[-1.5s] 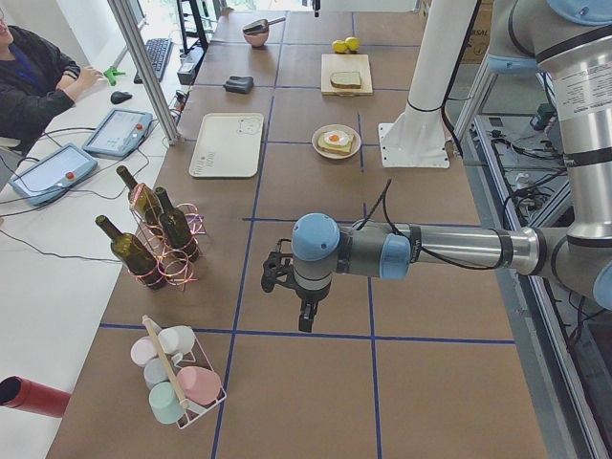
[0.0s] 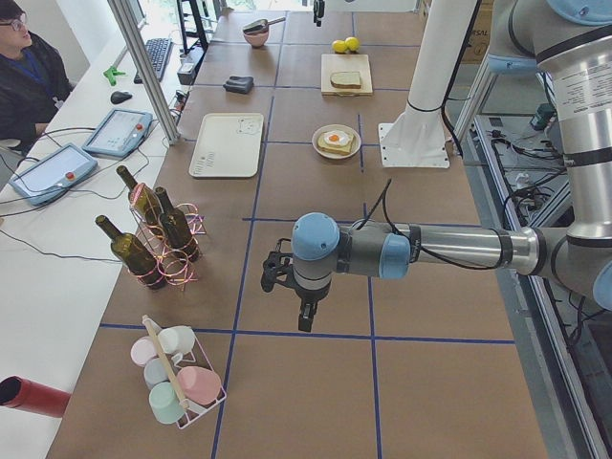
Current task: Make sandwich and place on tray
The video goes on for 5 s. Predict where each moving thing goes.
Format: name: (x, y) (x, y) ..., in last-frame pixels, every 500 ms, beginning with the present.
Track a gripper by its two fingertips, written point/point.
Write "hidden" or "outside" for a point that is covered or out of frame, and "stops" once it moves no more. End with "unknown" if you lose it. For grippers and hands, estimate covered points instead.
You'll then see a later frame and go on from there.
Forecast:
robot's right gripper: (322, 29)/(319, 26) (328, 49)/(327, 45) (339, 65)/(338, 61) (348, 73)/(347, 68) (353, 76)/(352, 72) (355, 78)/(354, 75) stops

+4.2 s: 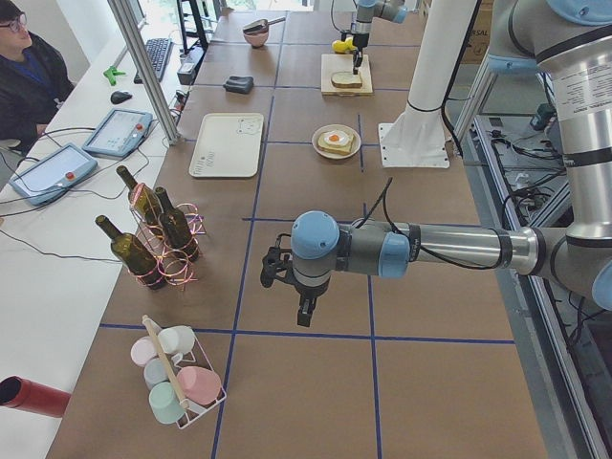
bread slice: (346, 79) (346, 80) (346, 80) (344, 83) (340, 92) (336, 105) (336, 117) (335, 129) (336, 133) stops
robot's right gripper: (358, 78)/(357, 76) (358, 77)/(358, 77) (358, 77)/(358, 77) (356, 78)/(356, 78) (352, 88)/(352, 88) (345, 106)/(344, 106) (342, 118)/(342, 118) (347, 126)/(347, 126) (350, 129)/(350, 129) (351, 130)/(351, 127) (341, 121)/(343, 115)

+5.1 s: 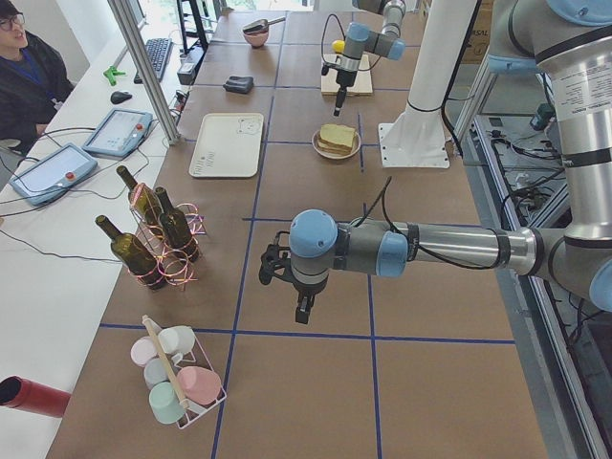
robot's left gripper: (304, 315)/(312, 282) (297, 311)/(306, 278) (276, 294)/(288, 263) (252, 277)/(269, 248) (256, 241)/(276, 217) (280, 198)/(291, 174) (306, 169)/(311, 146) (317, 162)/(320, 144) (331, 160)/(331, 146) (333, 160)/(333, 151) (333, 159)/(333, 154)
robot's right gripper: (334, 116)/(336, 109) (312, 94)/(311, 84) (301, 58)/(296, 49) (313, 28)/(307, 20) (325, 18)/(320, 10) stops

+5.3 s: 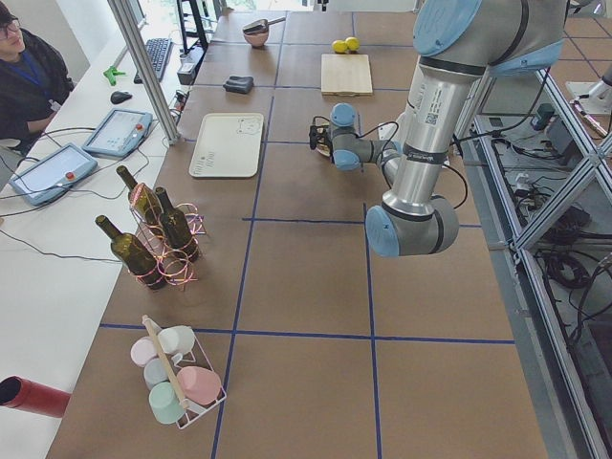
bread slice: (338, 135) (337, 134) (336, 133) (328, 125) (309, 118) (275, 115) (240, 112) (233, 120) (229, 129) stops
white plate with egg on toast: (337, 142) (336, 141) (335, 140) (328, 133) (310, 127) (276, 124) (242, 122) (235, 130) (231, 140) stops
robot's left gripper: (333, 160)/(333, 155) (332, 161)/(332, 157) (333, 158)/(333, 157) (328, 148)/(328, 147) (306, 142)/(306, 141) (274, 137)/(274, 136) (244, 137)/(244, 137) (233, 148)/(233, 147) (230, 155)/(230, 155) (229, 156)/(230, 153) (223, 150)/(226, 131)

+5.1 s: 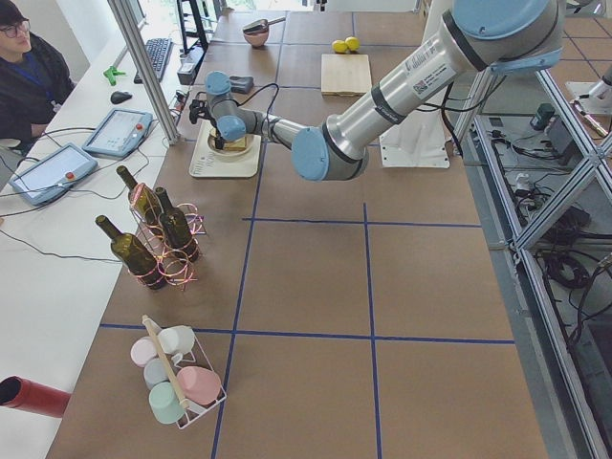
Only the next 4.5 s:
robot's left gripper: (226, 149)/(230, 130) (247, 163)/(254, 143) (257, 195)/(269, 174) (258, 260)/(275, 237) (275, 301)/(286, 271) (285, 317)/(294, 285) stops

